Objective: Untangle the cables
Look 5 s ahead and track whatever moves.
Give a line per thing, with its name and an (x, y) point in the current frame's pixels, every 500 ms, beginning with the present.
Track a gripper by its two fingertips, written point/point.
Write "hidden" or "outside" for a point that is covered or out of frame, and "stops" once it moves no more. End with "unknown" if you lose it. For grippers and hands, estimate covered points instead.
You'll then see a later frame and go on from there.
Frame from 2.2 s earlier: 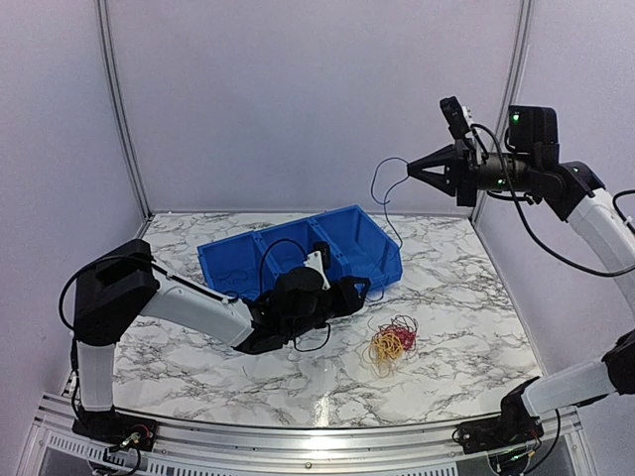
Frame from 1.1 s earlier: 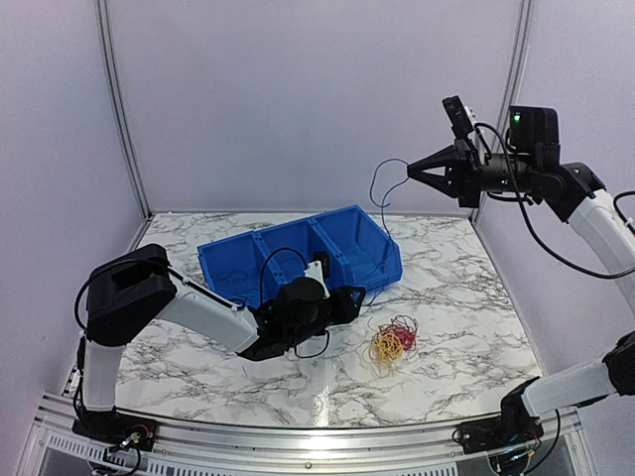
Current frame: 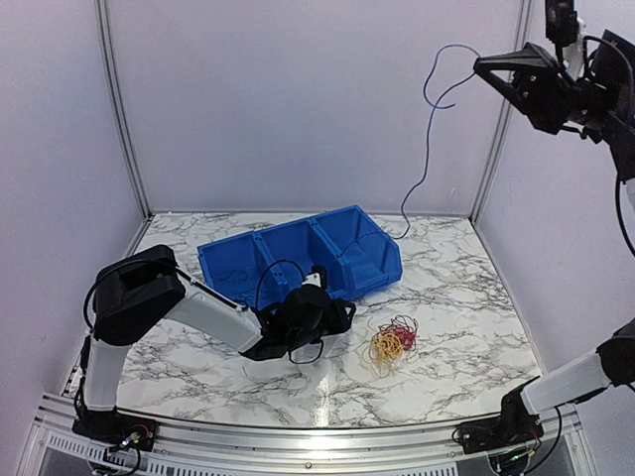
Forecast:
blue cable: (425, 159) (360, 220) (305, 244) (250, 267) (240, 275) (240, 288) (241, 294) stops
robot's left gripper: (342, 310)/(353, 307) (302, 308)/(303, 308) (227, 250)/(228, 250) (202, 236)/(202, 236) (202, 227)/(202, 227) (214, 227)/(215, 227) (222, 246)/(236, 246) (220, 224)/(240, 224) (322, 280)/(340, 287) (344, 310)/(361, 315) (346, 310)/(363, 315)
robot's right gripper: (476, 65)/(476, 65) (394, 150)/(394, 150) (306, 193)/(306, 193) (264, 230)/(264, 230) (275, 239)/(281, 229) (356, 249)/(361, 239) (376, 248)/(381, 238) (384, 248)/(389, 240) (402, 297)/(408, 284) (407, 321)/(412, 310) (402, 320)/(406, 312)

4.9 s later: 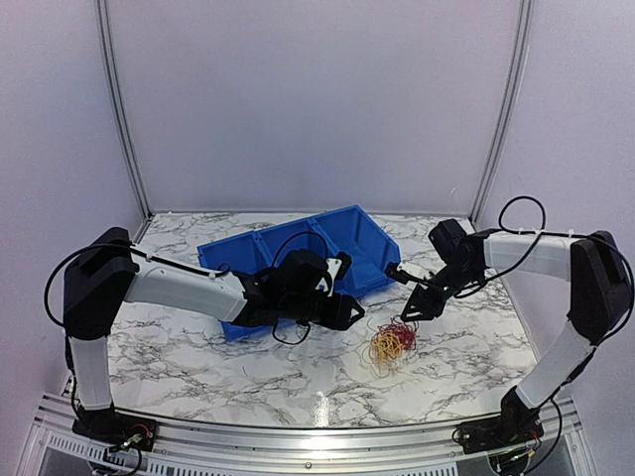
long red cable: (400, 332) (399, 330) (396, 321) (398, 322) (413, 294) (430, 253) (437, 237) (428, 259) (405, 295) (388, 318) (386, 325)
short red cable: (400, 334) (399, 333) (395, 327) (395, 333) (407, 321) (421, 301) (424, 300) (411, 318) (397, 330) stops
yellow cable: (385, 349) (385, 349) (386, 348) (387, 357) (394, 345) (404, 326) (414, 326) (419, 334) stops
robot's left gripper: (346, 310)/(363, 315) (347, 311)/(364, 315) (371, 301)/(389, 307) (388, 289)/(405, 292) (408, 283)/(412, 283) (412, 271)/(421, 270) (409, 273)/(420, 272) (387, 310)/(400, 310) (320, 300)/(343, 305) (335, 259)/(358, 278) (378, 256)/(396, 282)
robot's right gripper: (403, 319)/(407, 311) (401, 319)/(402, 318) (404, 285)/(404, 285) (408, 278)/(408, 278) (428, 190)/(428, 190) (460, 98)/(460, 98) (496, 25)/(495, 25) (482, 56)/(482, 56) (425, 182)/(425, 181) (395, 229)/(395, 229) (385, 251)/(385, 251)

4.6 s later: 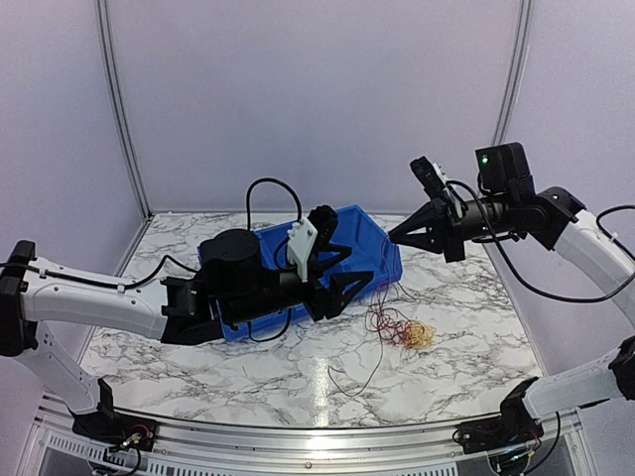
long red cable: (384, 324) (387, 326) (387, 326) (379, 327) (355, 317) (332, 290) (319, 270) (315, 271) (310, 344) (317, 362) (314, 365)
short red cable: (396, 330) (396, 330) (396, 330) (395, 330) (394, 330) (391, 329) (386, 323) (388, 308) (387, 330) stops
yellow cable: (418, 335) (418, 335) (418, 335) (418, 335) (418, 335) (412, 334) (403, 331) (397, 326) (408, 333) (407, 337) (407, 339)
robot's left gripper: (350, 252)/(372, 276) (388, 260)/(400, 279) (397, 270)/(399, 274) (361, 271)/(361, 272) (318, 259)/(318, 260) (274, 198)/(275, 198) (247, 131)/(248, 131) (235, 136)/(236, 136) (243, 285)/(243, 285) (235, 295)/(255, 304) (255, 305)/(281, 318)
robot's right gripper: (391, 238)/(391, 237) (385, 252)/(385, 251) (386, 252)/(386, 252) (386, 280)/(384, 258) (378, 318)/(385, 296) (383, 320)/(385, 314) (376, 311)/(379, 301) (391, 298)/(397, 286) (425, 300)/(425, 300) (397, 337)/(397, 320) (370, 333)/(373, 317)

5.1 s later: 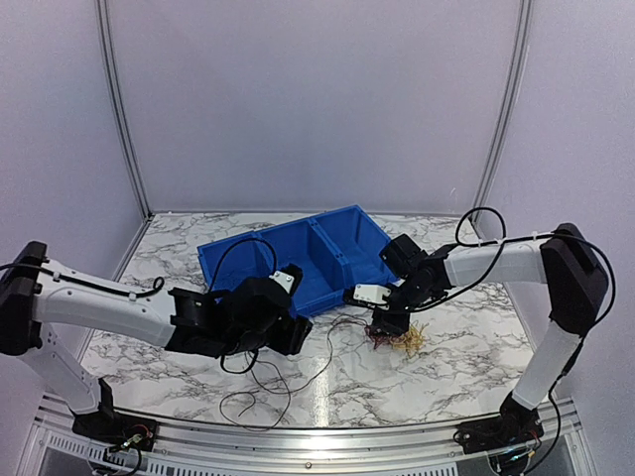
long red cable: (313, 366) (313, 366) (317, 359) (314, 353) (297, 360) (279, 361) (267, 361) (243, 364) (218, 347) (261, 374) (275, 378)
short red cable: (384, 333) (384, 333) (396, 322) (395, 317) (380, 328) (395, 316) (407, 311) (407, 306) (415, 301) (425, 259) (416, 241)
yellow cable: (407, 339) (407, 339) (412, 338) (406, 338) (392, 342) (367, 344) (355, 342) (339, 340) (337, 335) (342, 331) (346, 331)
robot's left gripper: (283, 315)/(310, 326) (317, 340)/(338, 341) (327, 342)/(328, 342) (310, 314)/(310, 314) (278, 332)/(278, 332) (253, 334)/(254, 334) (227, 324)/(227, 324) (188, 325)/(188, 325) (148, 289)/(148, 289) (251, 320)/(256, 322) (329, 251)/(361, 273)
robot's right gripper: (371, 335)/(375, 319) (372, 331)/(373, 327) (380, 319)/(380, 318) (401, 299)/(402, 295) (418, 311)/(418, 310) (464, 271)/(465, 271) (520, 256)/(520, 256) (529, 249)/(529, 249) (532, 247)/(532, 246) (487, 163)/(487, 163) (439, 159)/(439, 159)

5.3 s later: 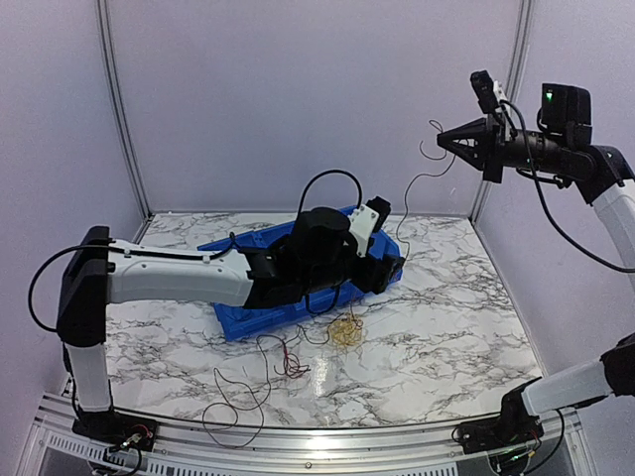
long red cable: (270, 378) (270, 378) (276, 378) (282, 376) stops
short red cable: (407, 228) (430, 209) (462, 192) (461, 193) (451, 198) (432, 205) (411, 233) (380, 258) (362, 261) (355, 260) (340, 244)
yellow cable: (345, 331) (347, 335) (381, 346) (392, 342) (397, 334) (396, 334) (396, 334) (386, 335) (378, 336) stops
robot's left gripper: (372, 243)/(402, 262) (382, 291)/(398, 302) (374, 321)/(385, 328) (363, 326)/(376, 333) (354, 243)/(380, 255) (397, 236)/(427, 257) (416, 246)/(416, 246) (389, 195)/(389, 195) (374, 186)/(375, 186) (360, 190)/(360, 190) (343, 168)/(343, 168)
robot's right gripper: (437, 140)/(437, 140) (456, 73)/(456, 72) outside outside (489, 75)/(489, 74) (448, 101)/(448, 101) (442, 112)/(444, 110) (436, 225)/(449, 214) (401, 303)/(412, 278) (367, 335)/(372, 308) (362, 332)/(362, 331)

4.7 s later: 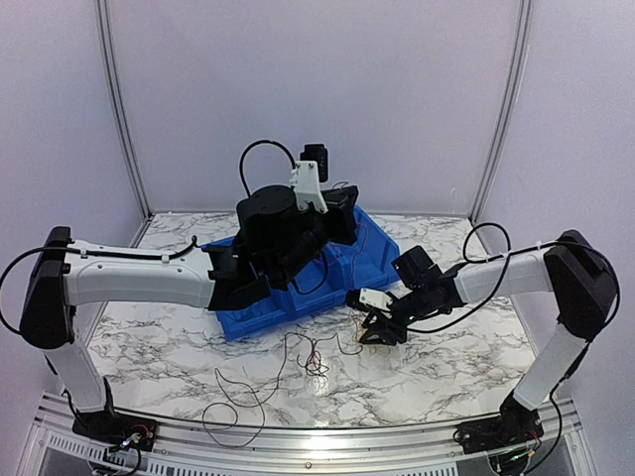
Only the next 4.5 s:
short red cable: (351, 261) (317, 199) (298, 157) (317, 211) (305, 249) (300, 273) (304, 281) hidden hidden (304, 281)
yellow cable: (375, 335) (378, 333) (388, 330) (393, 330) (396, 328) (396, 328) (395, 326) (394, 326) (388, 323) (383, 320)
robot's left gripper: (354, 190)/(354, 190) (328, 115)/(329, 115) (303, 71)/(303, 71) (315, 130)/(316, 131) (313, 185)/(313, 185) (293, 224)/(315, 224) (299, 239)/(328, 245) (321, 306)/(341, 319) (350, 301)/(370, 315) (364, 285)/(380, 294)
robot's right gripper: (361, 341)/(363, 328) (364, 329)/(364, 329) (379, 323)/(379, 322) (384, 319)/(384, 318) (385, 319)/(385, 318) (384, 322)/(388, 312) (385, 308)/(387, 304) (387, 305)/(387, 305) (383, 299)/(383, 299) (383, 281)/(383, 281)

